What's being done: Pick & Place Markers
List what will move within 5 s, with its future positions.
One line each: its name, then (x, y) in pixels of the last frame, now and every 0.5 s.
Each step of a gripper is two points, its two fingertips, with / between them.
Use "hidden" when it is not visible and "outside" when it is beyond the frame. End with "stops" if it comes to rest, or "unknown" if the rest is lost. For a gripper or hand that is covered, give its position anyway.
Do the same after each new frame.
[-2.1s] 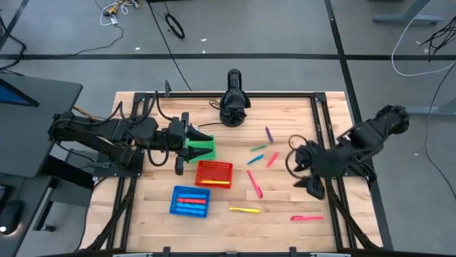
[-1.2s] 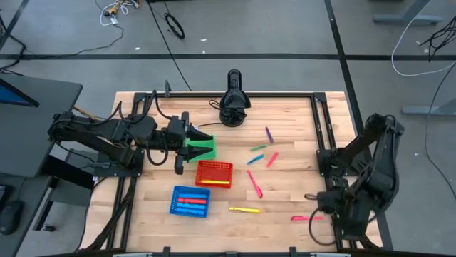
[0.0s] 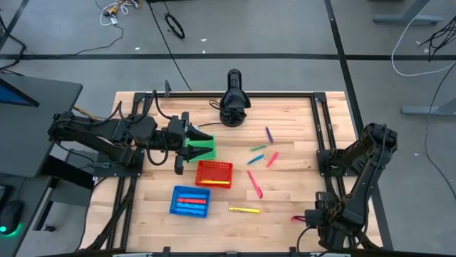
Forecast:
pink pen: (307, 218) (307, 218) hidden hidden hidden hidden (290, 188) (271, 167) (259, 152) (257, 150) (248, 145)
robot's left gripper: (213, 139)/(213, 149) (213, 139)/(213, 149) (213, 139)/(213, 149) (213, 139)/(213, 149) (213, 139)/(213, 149) (213, 139)/(213, 149) (213, 139)/(213, 149) (213, 139)/(213, 149) (213, 139)/(213, 149) (214, 141)/(213, 151) (223, 138)/(223, 148)
robot's right gripper: (318, 227)/(317, 212) (315, 225)/(313, 212) (312, 229)/(309, 216) (310, 226)/(309, 221) (309, 222)/(309, 222) (305, 208)/(305, 208) (290, 191)/(290, 190) (270, 168)/(270, 168) (258, 155)/(258, 155) (255, 152)/(255, 152) (248, 145)/(248, 145)

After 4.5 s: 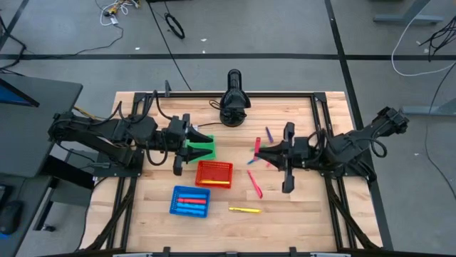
pink pen: (257, 150) (248, 145) (238, 141) (234, 140) (232, 141) (229, 139) (225, 145) (218, 148) (214, 158) (210, 163) (212, 167)
robot's left gripper: (214, 141)/(213, 151) (223, 138)/(223, 148) (231, 142)/(230, 153) (237, 145)/(237, 155) (237, 148)/(237, 150) (234, 147)/(234, 149) (225, 154)/(225, 157) (212, 153)/(212, 155) (201, 160)/(201, 162) (193, 165)/(193, 167) (200, 166)/(200, 168)
robot's right gripper: (255, 152)/(255, 152) (248, 145)/(248, 145) (236, 145)/(236, 145) (231, 145)/(231, 145) (231, 145)/(231, 144) (233, 148)/(233, 140) (241, 150)/(241, 138) stops

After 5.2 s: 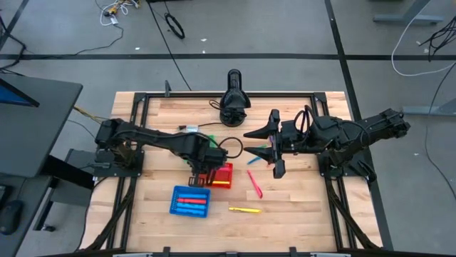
robot's left gripper: (203, 167)/(203, 168) (207, 172)/(206, 174) (208, 177)/(208, 178) (208, 175)/(207, 182) (206, 172)/(206, 180) (218, 166)/(218, 173) (226, 155)/(226, 163) (227, 155)/(228, 165) (223, 157)/(224, 168) (223, 166)/(222, 177) (216, 174)/(214, 184)

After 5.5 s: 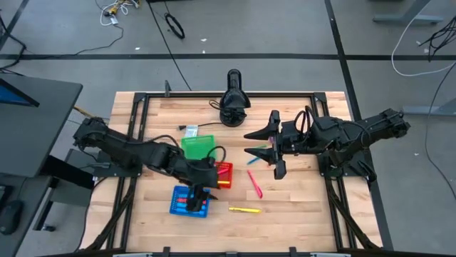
robot's left gripper: (219, 188)/(217, 198) (230, 185)/(228, 200) (236, 193)/(235, 207) (237, 196)/(237, 210) (234, 201)/(233, 214) (232, 201)/(232, 215) (231, 205)/(230, 213) (230, 211)/(230, 212) (232, 207)/(232, 209) (232, 205)/(232, 206) (227, 201)/(227, 203)
robot's right gripper: (244, 149)/(244, 137) (245, 148)/(244, 135) (245, 147)/(245, 134) (246, 146)/(245, 133) (245, 146)/(245, 133) (246, 146)/(245, 133) (246, 146)/(245, 133) (247, 144)/(246, 130) (247, 143)/(247, 129) (249, 140)/(249, 126) (250, 139)/(249, 125)

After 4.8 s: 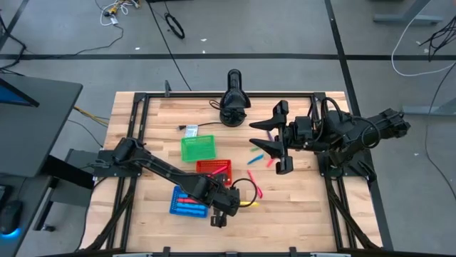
yellow pen: (242, 203) (239, 201) (235, 194) (223, 176) (217, 171) (214, 174) stops
robot's left gripper: (227, 201)/(227, 202) (223, 198)/(223, 199) (222, 191)/(221, 192) (210, 173)/(210, 174) (204, 170)/(204, 171) (204, 168)/(204, 173) (205, 168)/(205, 175) (207, 166)/(207, 172) (219, 162)/(219, 168) (212, 143)/(212, 149) (211, 141)/(211, 147)
robot's right gripper: (250, 139)/(249, 125) (250, 139)/(250, 125) (250, 134)/(251, 120) (250, 131)/(252, 117) (250, 130)/(252, 116) (250, 129)/(252, 115) (248, 121)/(252, 110) (253, 118)/(259, 112) (251, 140)/(258, 135) (252, 156)/(260, 152) (250, 170)/(258, 166)

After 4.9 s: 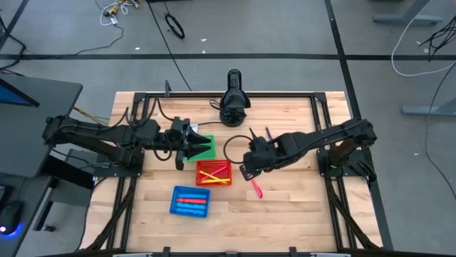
pink pen: (255, 184) (255, 184) (255, 184) (255, 184) (255, 184) (255, 184) (256, 183) (257, 180) (250, 169) (240, 155) (233, 145)
robot's right gripper: (252, 167)/(260, 164) (254, 176)/(262, 173) (253, 181)/(260, 178) (251, 185)/(258, 182) (251, 186)/(258, 182) (254, 185)/(258, 183) (256, 183)/(257, 183) (255, 180)/(256, 179) (253, 167)/(254, 166) (241, 152)/(242, 151) (231, 144)/(231, 143)

